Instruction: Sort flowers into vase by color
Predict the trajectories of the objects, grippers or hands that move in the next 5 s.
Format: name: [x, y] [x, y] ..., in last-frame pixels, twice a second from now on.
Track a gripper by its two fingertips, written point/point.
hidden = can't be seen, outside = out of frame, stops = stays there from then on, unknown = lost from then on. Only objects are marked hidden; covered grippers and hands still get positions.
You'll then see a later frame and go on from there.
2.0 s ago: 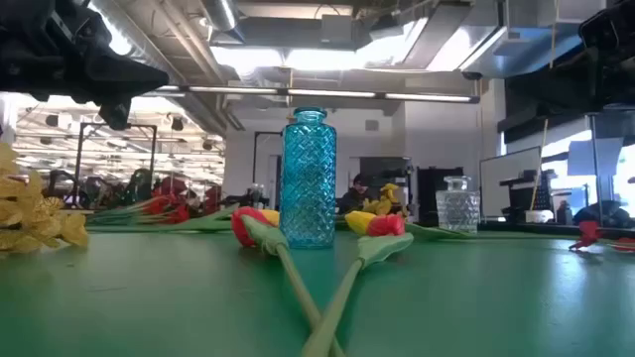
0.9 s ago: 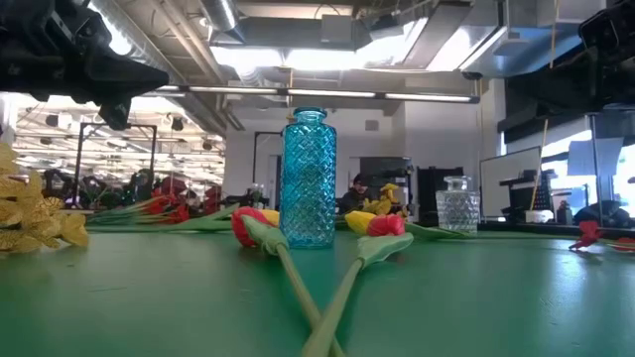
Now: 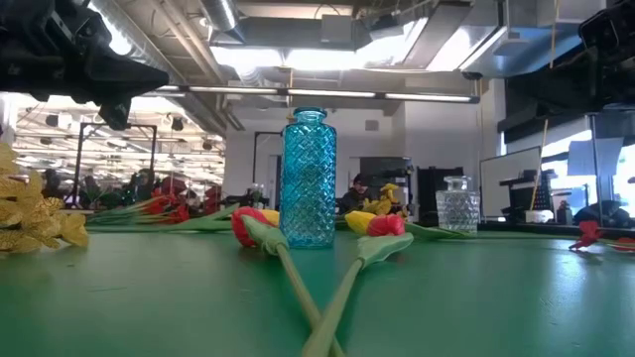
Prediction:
robot's right gripper: [511, 89]/[511, 89] [511, 89]/[511, 89] [511, 89]/[511, 89] [510, 75]/[510, 75] [515, 14]/[515, 14] outside [484, 112]/[480, 115] [497, 214]/[493, 212] [481, 234]/[480, 232] [486, 238]/[484, 236] [474, 222]/[473, 222]

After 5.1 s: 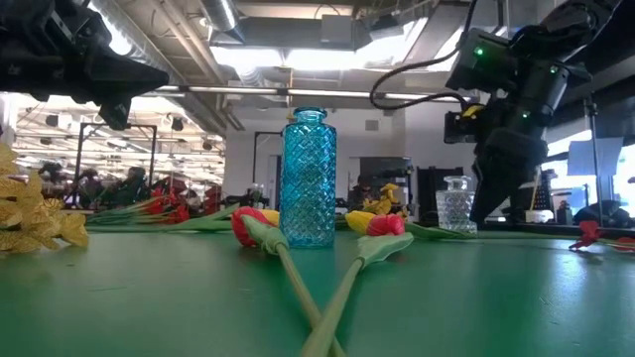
yellow tulip: [432, 230] [432, 230] [432, 230] [432, 230] [425, 220] [407, 135] [383, 25] [352, 12] [333, 10] [321, 12] [315, 16]
robot's right gripper: [472, 221]/[471, 221] [485, 254]/[484, 251] [464, 213]/[464, 213] [480, 241]/[478, 242] [475, 245]/[475, 245] [423, 161]/[423, 161] outside outside outside outside outside

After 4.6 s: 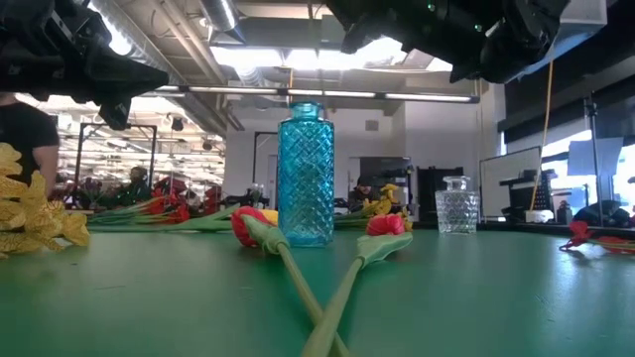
blue glass vase: [306, 177] [305, 179] [295, 186] [279, 196] [263, 206] [332, 217] [334, 217] [334, 217] [334, 217] [323, 211] [315, 189]
yellow tulip: [319, 12] [314, 18] [275, 43] [211, 83] [148, 122] [169, 218] [169, 219] [169, 219] [169, 219] [166, 216] [162, 195]
robot's right gripper: outside outside outside outside/[299, 7] outside/[298, 13] [296, 76]/[295, 87] [343, 141]/[337, 145] [347, 175]/[340, 177] [343, 230]/[333, 227] [335, 238]/[330, 235] [317, 210]/[317, 213]

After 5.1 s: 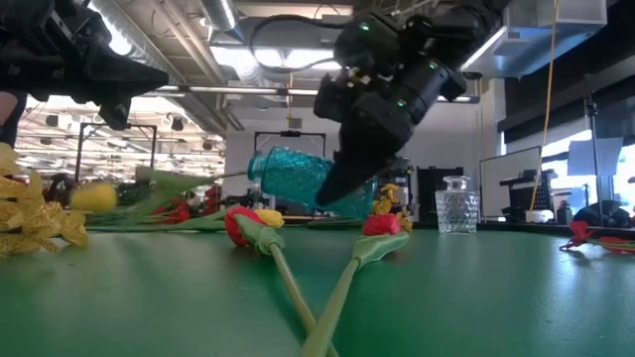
blue glass vase: [314, 183] [330, 150] [346, 117] [360, 83] [361, 71] [360, 72] [360, 73] [361, 73] [362, 73] [364, 77] [366, 80]
yellow tulip: [162, 189] [206, 127] [250, 65] [293, 10] [309, 4] [308, 5] [307, 5] [307, 5] [311, 4] hidden hidden
robot's left gripper: [167, 78]/[167, 78] [167, 78]/[167, 78] [167, 78]/[167, 78] [167, 78]/[167, 78] [167, 78]/[167, 78] [170, 64]/[170, 64] [171, 62]/[171, 62] [242, 45]/[242, 45] [332, 46]/[336, 26] [340, 14]/outside [345, 44]/[353, 19]
robot's right gripper: [317, 201]/[317, 208] [342, 190]/[337, 207] [343, 148]/[340, 168] [343, 83]/[337, 106] [345, 69]/[338, 94] [344, 70]/[338, 95] [343, 72]/[338, 97] [343, 74]/[338, 99] [344, 72]/[337, 97] [347, 61]/[338, 88] [347, 70]/[338, 97]

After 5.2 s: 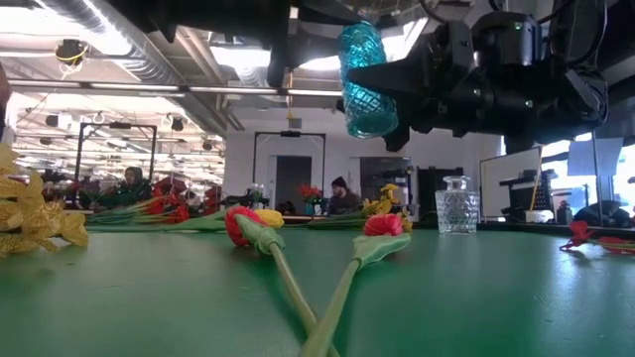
blue glass vase: [367, 81] [359, 107] [351, 132] [342, 161] [324, 183] [316, 183] [322, 183] [332, 183] [332, 184] stops
yellow tulip: hidden hidden hidden [332, 72] [313, 89] [299, 92] [308, 92] [323, 91] [331, 91] [330, 97] [329, 97]
robot's left gripper: [354, 48]/[362, 23] [357, 51]/[362, 36] [347, 83]/[352, 70] [329, 117]/[336, 108] [313, 138]/[321, 131] [296, 153]/[303, 147] [287, 144]/[293, 138] [306, 124]/[314, 116] [306, 124]/[314, 115] [287, 146]/[294, 140] [219, 179]/[226, 179]
robot's right gripper: [346, 74]/[338, 101] [339, 97]/[334, 121] [306, 140]/[311, 150] [312, 186]/[321, 188] [291, 217]/[303, 215] [290, 223]/[308, 223] [310, 222]/[324, 223] [311, 211]/[323, 215] [322, 219]/[333, 221] [355, 188]/[364, 197] [447, 145]/[439, 164]

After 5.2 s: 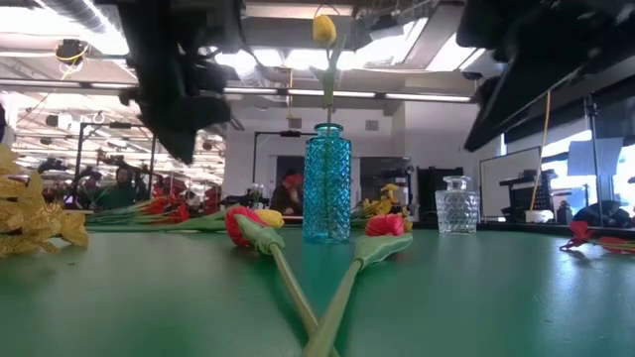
red flower sprig with green leaves: [144, 211] [144, 211] [144, 211] [144, 211] [143, 212] [142, 213] [184, 152] hidden hidden hidden hidden
robot's left gripper: [178, 158]/[187, 162] [152, 163]/[160, 169] [130, 169]/[141, 174] [124, 191]/[133, 196] [108, 218]/[117, 224] [112, 225]/[113, 225] [177, 152]/[177, 152] [257, 26]/[257, 26] outside outside outside
robot's right gripper: [487, 123]/[469, 150] [537, 94]/[498, 128] [538, 93]/[497, 123] [539, 93]/[495, 122] [540, 93]/[495, 122] [543, 87]/[497, 118] [532, 80]/[489, 112] outside/[447, 11] outside outside/[363, 1] outside

